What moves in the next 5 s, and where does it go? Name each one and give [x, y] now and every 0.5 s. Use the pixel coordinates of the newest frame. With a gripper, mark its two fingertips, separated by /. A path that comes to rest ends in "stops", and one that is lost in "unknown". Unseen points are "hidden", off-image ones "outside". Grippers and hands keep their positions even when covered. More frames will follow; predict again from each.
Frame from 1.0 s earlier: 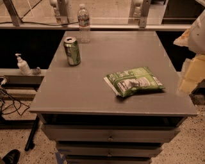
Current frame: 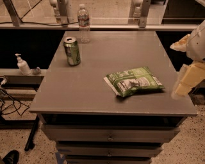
green chip bag: [134, 82] [134, 82] [134, 81] [134, 80] [135, 80] [135, 72] [135, 61] [134, 52] [131, 48] [125, 39] [119, 33]
robot gripper: [174, 97]/[170, 47] [159, 98]/[157, 53] [150, 95]/[148, 60] [143, 90]/[142, 66] [136, 84]/[135, 73] [139, 74]/[139, 65] [140, 62]/[140, 54] [138, 53]/[139, 45] [135, 48]/[135, 42] [128, 40]/[128, 34] [121, 33]/[122, 29]

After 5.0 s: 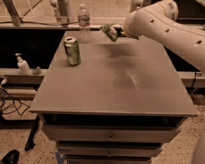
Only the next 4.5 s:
green chip bag: [119, 33] [115, 31] [113, 32] [111, 35] [110, 38] stops
robot gripper: [121, 33]/[122, 29] [117, 32]/[118, 27] [114, 33]/[115, 29] [112, 36]/[113, 31] [110, 38]/[111, 34] [109, 40]/[111, 33] [106, 44]/[111, 31] [104, 49]/[112, 21] [109, 46]/[119, 13] [129, 35]/[138, 3]

